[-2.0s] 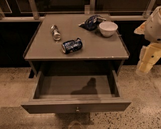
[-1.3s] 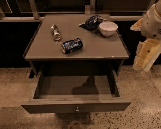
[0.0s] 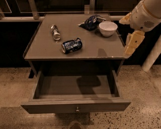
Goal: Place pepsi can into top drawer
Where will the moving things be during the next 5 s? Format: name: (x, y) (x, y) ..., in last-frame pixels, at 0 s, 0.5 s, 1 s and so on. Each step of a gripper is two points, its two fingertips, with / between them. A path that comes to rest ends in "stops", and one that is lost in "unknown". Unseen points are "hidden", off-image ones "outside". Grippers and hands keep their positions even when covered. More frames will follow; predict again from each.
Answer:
robot gripper: (126, 57)/(120, 22) (116, 53)/(109, 22) (104, 50)/(95, 22) (97, 48)/(87, 22) (97, 48)/(88, 22) (90, 51)/(80, 26) (85, 52)/(75, 30) (80, 52)/(71, 33) (78, 51)/(70, 35) (77, 50)/(71, 37) (76, 49)/(72, 39)

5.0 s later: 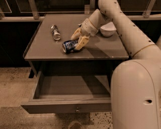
blue pepsi can: (72, 46) (77, 42) (82, 40) (85, 42) (85, 44) (88, 55) (90, 64) (91, 68) (91, 70) (91, 75) (91, 80)
robot gripper: (76, 49)/(72, 39) (80, 46)/(77, 34) (84, 46)/(83, 32) (87, 49)/(87, 34) (86, 51)/(86, 36) (88, 61)/(90, 47) (91, 70)/(94, 58) (92, 74)/(95, 62) (92, 76)/(95, 64) (91, 80)/(95, 70) (91, 84)/(95, 75)

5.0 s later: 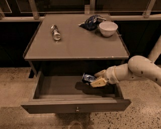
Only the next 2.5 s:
blue pepsi can: (91, 80) (92, 82) (92, 82) (92, 82) (93, 85) (95, 87)
robot gripper: (91, 84)/(95, 75) (92, 86)/(96, 77) (92, 87)/(96, 78) (92, 87)/(96, 78) (91, 88)/(98, 76) (91, 90)/(100, 74)

